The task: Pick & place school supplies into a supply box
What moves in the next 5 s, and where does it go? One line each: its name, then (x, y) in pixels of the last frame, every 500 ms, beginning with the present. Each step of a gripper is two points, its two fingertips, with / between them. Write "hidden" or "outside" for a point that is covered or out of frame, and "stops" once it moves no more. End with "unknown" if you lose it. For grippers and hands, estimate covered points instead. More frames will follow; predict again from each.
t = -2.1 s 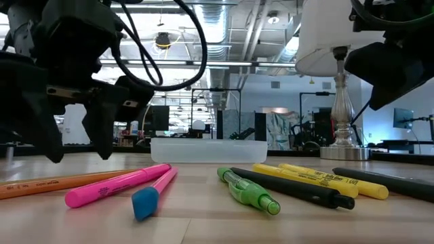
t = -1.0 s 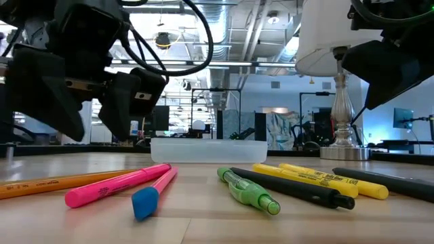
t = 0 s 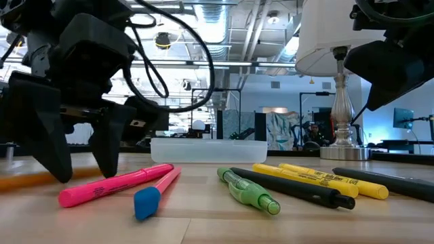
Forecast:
orange wooden pencil: (44, 178) hidden hidden hidden hidden hidden hidden hidden (9, 167) (28, 171) (47, 176)
robot's left gripper: (103, 185)/(61, 188) (83, 160)/(45, 161) outside outside outside outside outside outside outside (57, 116)/(18, 125) (100, 144)/(68, 151)
robot's right gripper: (371, 108)/(381, 104) (371, 108)/(381, 103) (367, 106)/(376, 102) (347, 100)/(355, 94) (327, 102)/(334, 96) (326, 101)/(334, 95) (325, 101)/(332, 95) (325, 101)/(332, 95) (325, 101)/(332, 95) (322, 104)/(328, 98) (321, 105)/(328, 99)

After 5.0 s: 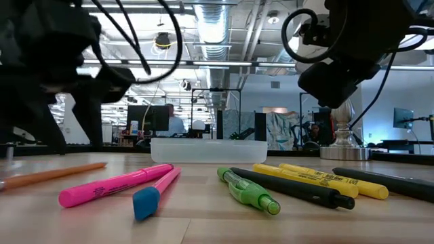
orange wooden pencil: (47, 176) (47, 176) (47, 176) (6, 174) (0, 174) (0, 174) (0, 174) (0, 174) (1, 174) (4, 170) (6, 168)
robot's left gripper: (100, 144)/(68, 151) (126, 134)/(97, 140) (112, 148)/(81, 155) (111, 181)/(76, 190) (88, 125)/(59, 124) outside outside outside outside outside outside

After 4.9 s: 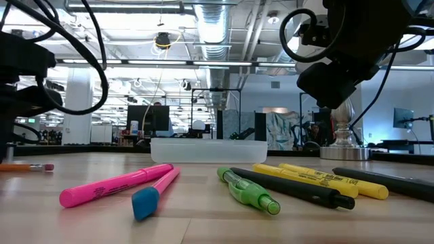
orange wooden pencil: (7, 167) (5, 168) (1, 169) (7, 168) (36, 163) (87, 156) (102, 155) stops
robot's left gripper: outside outside outside outside (41, 150)/(41, 150) (89, 127)/(88, 127) (126, 128)/(125, 132) (131, 141)/(134, 144) (120, 145)/(121, 147) (120, 146)/(120, 148) (113, 161)/(113, 163)

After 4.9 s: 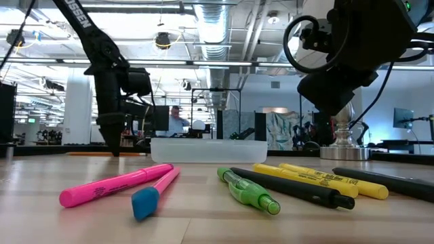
orange wooden pencil: (106, 154) (106, 154) (106, 154) (104, 155) (104, 155) (104, 155) (102, 153) (99, 150) (103, 141) (126, 121) (170, 98)
robot's left gripper: (114, 160)/(114, 162) (109, 160)/(110, 161) (108, 161)/(108, 161) (107, 161)/(106, 161) (107, 161)/(106, 161) (107, 161)/(107, 161) (111, 156)/(111, 157) (107, 156)/(106, 156) (111, 142)/(111, 142) (134, 124)/(134, 124) (186, 82)/(186, 81)
robot's right gripper: (318, 108)/(325, 102) (318, 108)/(324, 102) (314, 112)/(320, 106) (314, 112)/(320, 105) (314, 112)/(320, 105) (314, 112)/(320, 105) (314, 112)/(320, 105) (313, 112)/(320, 106) (313, 112)/(319, 105) (308, 115)/(314, 108) (304, 117)/(310, 110)

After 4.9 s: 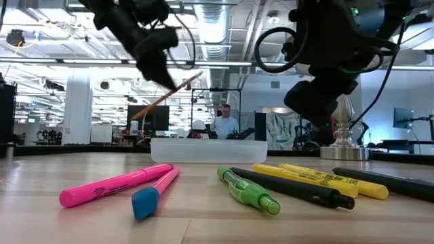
orange wooden pencil: (167, 96) (183, 108) (199, 121) (203, 159) stops
robot's left gripper: (176, 91)/(176, 90) (203, 101)/(203, 100) (207, 118)/(207, 117) (205, 116)/(205, 114) (174, 115)/(169, 112) (138, 78)/(125, 74) (114, 83)/(103, 83) stops
robot's right gripper: (304, 117)/(310, 110) (305, 117)/(311, 110) (306, 118)/(311, 111) (306, 118)/(311, 111) (313, 123)/(319, 116) (335, 132)/(343, 128) (355, 152)/(369, 150) (366, 158)/(380, 157) (374, 170)/(388, 169) (402, 194)/(417, 193) (417, 197)/(423, 195)

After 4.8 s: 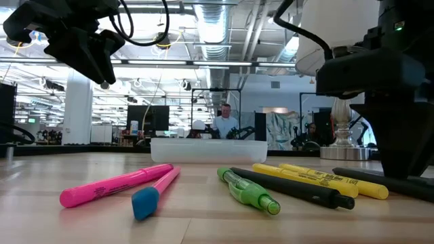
grey pen: (406, 178) (406, 178) (408, 173) (411, 157) (388, 137) (332, 119) (271, 103) (224, 110) (216, 141) (216, 158) (216, 159)
robot's left gripper: (114, 82)/(103, 82) (114, 82)/(104, 82) (116, 81)/(106, 80) (116, 80)/(106, 80) (117, 80)/(106, 80) (117, 80)/(106, 80) (116, 80)/(107, 79) (103, 77)/(92, 74) (82, 71)/(70, 66) (45, 84)/(31, 77) outside
robot's right gripper: (419, 198)/(430, 196) (429, 197)/(430, 196) outside (433, 155)/(433, 155) (422, 145)/(422, 145) (367, 140)/(367, 140) (266, 104)/(266, 104) (218, 110)/(218, 110) (216, 120)/(216, 120) (212, 120)/(213, 117) (200, 110)/(199, 107)

